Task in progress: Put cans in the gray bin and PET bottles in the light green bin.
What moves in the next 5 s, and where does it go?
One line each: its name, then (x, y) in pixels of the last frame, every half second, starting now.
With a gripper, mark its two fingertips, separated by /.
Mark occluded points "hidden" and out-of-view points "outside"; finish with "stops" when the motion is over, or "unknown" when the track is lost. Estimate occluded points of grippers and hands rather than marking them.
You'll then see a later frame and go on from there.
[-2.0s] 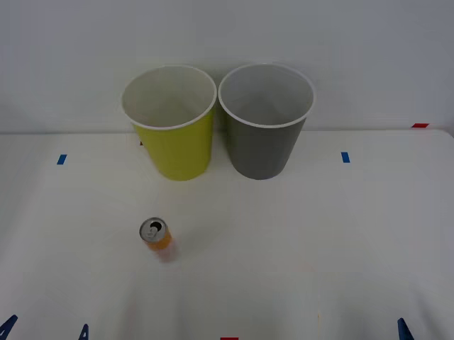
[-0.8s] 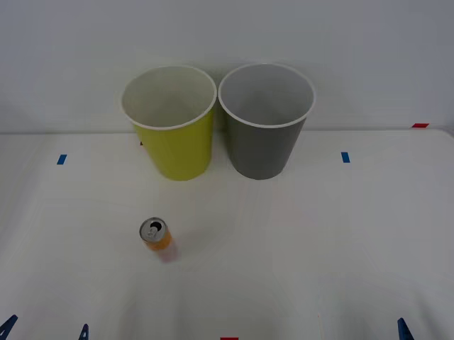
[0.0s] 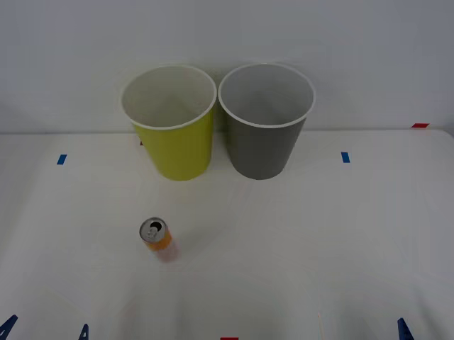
robot's left gripper: (83, 328)/(17, 319) (83, 328)/(17, 319) (83, 328)/(17, 319) (83, 328)/(17, 319) (102, 332)/(44, 315) (133, 314)/(89, 282) (153, 288)/(115, 256) (170, 268)/(135, 237) (190, 248)/(156, 218) (192, 239)/(159, 212) (179, 229)/(169, 221)

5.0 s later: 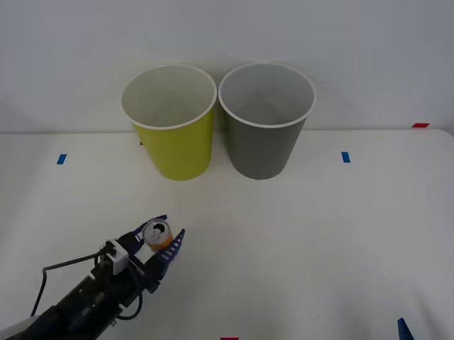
orange and pink can: (162, 242) (167, 238) (173, 235) (178, 211) (184, 184) (176, 160) (153, 109) (159, 69) (174, 33) (206, 14) (249, 7)
robot's left gripper: (179, 229)/(169, 221) (175, 226)/(173, 225) (186, 224)/(184, 222) (201, 194)/(199, 193) (202, 166)/(200, 164) (193, 145)/(190, 143) (170, 90)/(168, 87) (171, 49)/(169, 47) outside outside outside

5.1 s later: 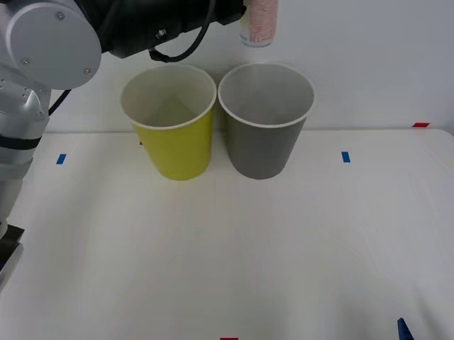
orange and pink can: (260, 5) (270, 13) (279, 22) (287, 30) (281, 54) (265, 115) hidden hidden hidden hidden hidden
robot's left gripper: outside outside outside (301, 11)/(298, 9) (307, 14)/(289, 4) (319, 19)/outside (318, 24)/outside (290, 20)/outside (226, 56)/(182, 30) (184, 75)/(139, 51) (158, 93)/(111, 70)

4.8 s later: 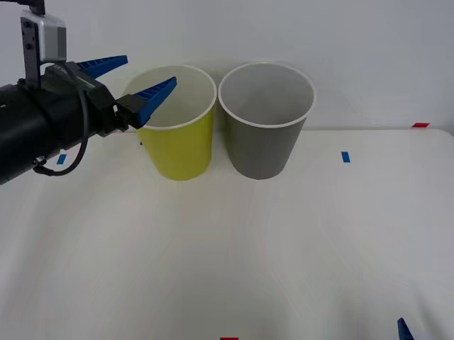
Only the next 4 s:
robot's left gripper: (171, 83)/(126, 63) (144, 93)/(92, 72) (119, 138)/(63, 119) (103, 151)/(45, 136) (77, 207)/(18, 195) (68, 262)/(10, 251) (54, 311)/outside (48, 338)/outside outside

